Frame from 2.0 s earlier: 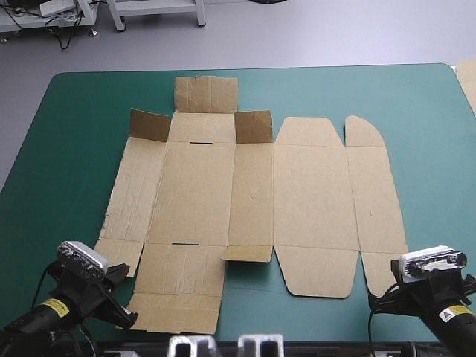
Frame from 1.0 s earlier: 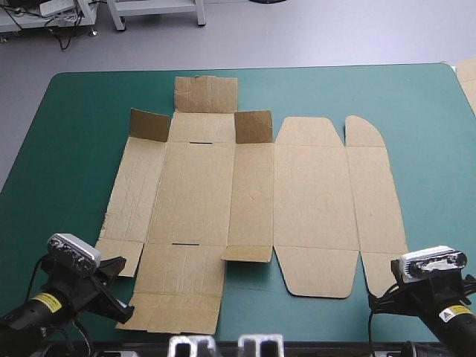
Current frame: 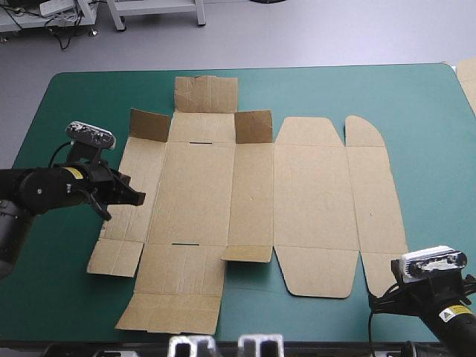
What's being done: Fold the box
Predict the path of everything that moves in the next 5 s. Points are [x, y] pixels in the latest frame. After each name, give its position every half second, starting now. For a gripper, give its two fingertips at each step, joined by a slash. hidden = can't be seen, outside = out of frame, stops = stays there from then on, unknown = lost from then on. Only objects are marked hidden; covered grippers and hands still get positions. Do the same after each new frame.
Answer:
brown cardboard box: [248, 208] [248, 208] [248, 208] [248, 208] [248, 208] [248, 207] [249, 207] [246, 204] [239, 200] [243, 211] [260, 220]
left gripper: [129, 178]/[127, 183] [86, 155]/[85, 162] [56, 165]/[56, 175] [65, 166]/[66, 185] [106, 204]/[93, 209] [127, 218]/[112, 226] [141, 215]/[125, 225] [142, 208]/[131, 216] [133, 195]/[128, 197] [141, 166]/[135, 165] [176, 145]/[173, 141]

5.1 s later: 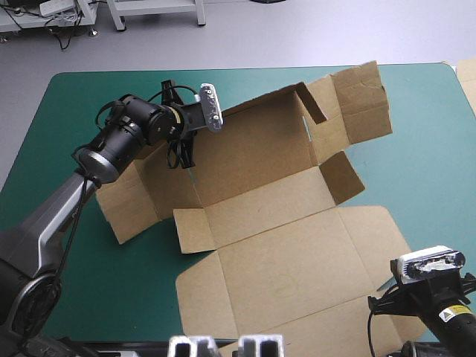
brown cardboard box: [266, 222] [268, 226] [268, 233] [269, 235] [268, 234] [267, 233] [261, 235] [257, 236] stops
left gripper: [189, 140]/[187, 135] [218, 128]/[217, 122] [218, 136]/[218, 142] [221, 138]/[219, 145] [218, 136]/[217, 144] [215, 134]/[214, 142] [214, 134]/[213, 141] [215, 135]/[214, 142] [217, 136]/[216, 144] [220, 139]/[218, 146] [222, 143]/[220, 150]
right gripper: [393, 263]/[398, 261] [393, 263]/[398, 261] [395, 251]/[401, 249] [413, 152]/[416, 146] [404, 130]/[406, 124] [392, 120]/[393, 114] [383, 142]/[384, 136] [366, 171]/[366, 164] [345, 195]/[345, 186] [344, 190]/[345, 181] [345, 189]/[346, 180]

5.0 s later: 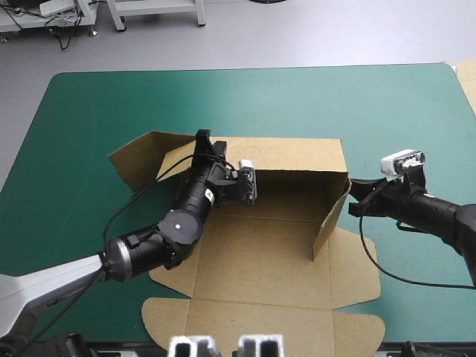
left gripper: [222, 143]/[220, 150] [222, 142]/[221, 149] [223, 141]/[222, 148] [223, 141]/[222, 148] [223, 140]/[222, 147] [223, 138]/[222, 146] [225, 138]/[223, 145] [228, 138]/[226, 149] [236, 141]/[234, 162] [261, 160]/[259, 180] [284, 158]/[280, 178]
right gripper: [345, 189]/[346, 180] [345, 194]/[351, 184] [344, 198]/[355, 188] [338, 206]/[351, 193] [336, 197]/[348, 186] [335, 184]/[346, 176] [337, 175]/[346, 170] [341, 171]/[349, 168] stops

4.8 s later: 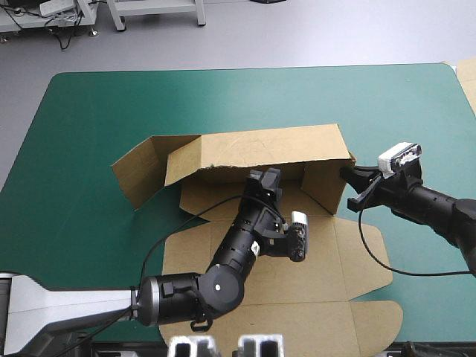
brown cardboard box: [263, 236] [264, 235] [278, 224] [282, 224] [283, 229] [285, 230] [285, 224] [284, 222] stops
left gripper: [275, 170]/[273, 190] [294, 143]/[289, 163] [224, 119]/[233, 130] [144, 103]/[159, 108] [102, 105]/[117, 107] [86, 113]/[100, 115] [86, 123]/[101, 126] [88, 144]/[102, 147] [95, 157]/[107, 161] [97, 156]/[109, 160] [104, 140]/[110, 145]
right gripper: [341, 171]/[349, 168] [342, 168]/[350, 166] [351, 142]/[359, 141] [361, 135]/[369, 136] [354, 135]/[363, 136] [340, 135]/[351, 137] [334, 124]/[350, 127] [336, 109]/[354, 112] [331, 119]/[350, 118] [320, 134]/[339, 131] [322, 134]/[332, 132]

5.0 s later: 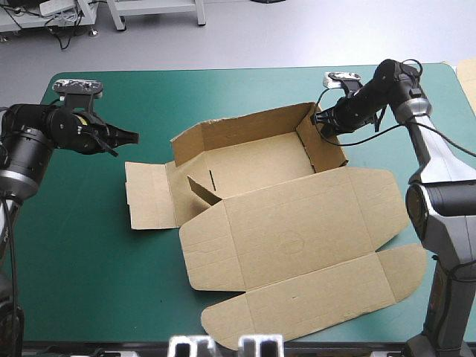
brown cardboard box: [281, 222] [283, 204] [278, 189] [274, 174] [269, 156] [248, 141] [238, 141] [249, 131] [283, 125] [288, 131] [292, 135]
left gripper: [105, 138]/[110, 144] [87, 116]/[89, 122] [103, 113]/[105, 119] [121, 110]/[121, 115] [132, 97]/[133, 102] [122, 81]/[123, 86] [142, 77]/[143, 82] [150, 70]/[151, 76] [163, 64]/[164, 69] [176, 65]/[177, 71] [189, 72]/[188, 78]
right gripper: [323, 134]/[332, 132] [329, 113]/[337, 111] [345, 92]/[356, 91] [361, 72]/[376, 71] [365, 57]/[380, 57] [361, 44]/[376, 45] [353, 44]/[367, 45] [354, 40]/[367, 42] [360, 40]/[373, 42] [357, 45]/[370, 45] [355, 48]/[368, 48]

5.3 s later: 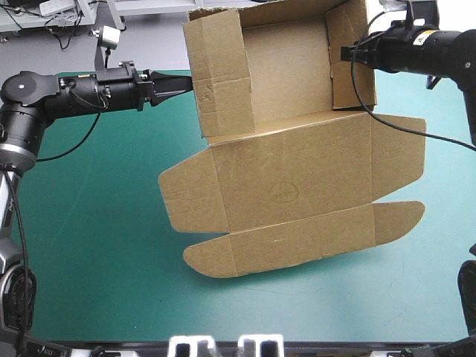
brown cardboard box: [295, 136] [293, 137] [291, 139] [280, 148] [267, 157] [250, 167] [250, 192] [249, 217] [252, 221] stops
left gripper: [195, 80]/[193, 87] [198, 82]/[194, 88] [201, 84]/[194, 90] [194, 93]/[185, 97] [185, 99]/[174, 103] [173, 100]/[161, 102] [179, 119]/[168, 120] [187, 137]/[177, 137] [195, 149]/[185, 148] [198, 159]/[184, 155] [199, 141]/[176, 135]
right gripper: [355, 49]/[368, 49] [354, 50]/[367, 50] [352, 51]/[365, 51] [335, 59]/[347, 59] [319, 69]/[332, 68] [312, 84]/[324, 83] [311, 108]/[322, 107] [305, 133]/[313, 131] [305, 144]/[314, 142] [302, 146]/[319, 143] [299, 123]/[321, 120]

